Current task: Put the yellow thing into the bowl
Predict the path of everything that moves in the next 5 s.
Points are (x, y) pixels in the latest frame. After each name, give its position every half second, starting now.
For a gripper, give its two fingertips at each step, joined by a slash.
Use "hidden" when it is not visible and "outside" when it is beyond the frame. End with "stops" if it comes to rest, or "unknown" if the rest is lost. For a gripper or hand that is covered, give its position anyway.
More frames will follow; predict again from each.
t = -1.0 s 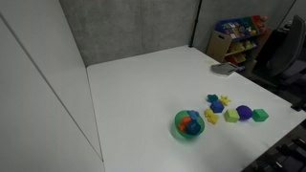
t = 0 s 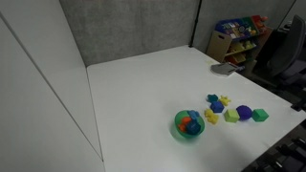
gripper: outside/(304, 96) (288, 72)/(270, 81) (261, 70)/(244, 74) (250, 77)/(235, 79) (242, 85)/(228, 87) (238, 91)/(225, 92) (237, 96)/(223, 97) (233, 100)/(225, 101) (231, 99)/(226, 99) (231, 97)/(225, 98) (228, 96)/(227, 96)

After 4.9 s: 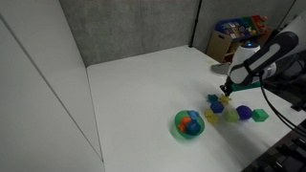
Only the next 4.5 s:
yellow star toy: (225, 99) (222, 93) (211, 84) (198, 91) (188, 104) (188, 113) (186, 120) (184, 123) stops
gripper: (228, 96)/(227, 96) (225, 89)/(224, 89) (215, 79)/(214, 79) (200, 85)/(199, 85) (190, 100)/(189, 100) (191, 108)/(190, 108) (193, 112)/(190, 113) (201, 106)/(190, 110) (216, 89)/(203, 93) (242, 71)/(227, 75)

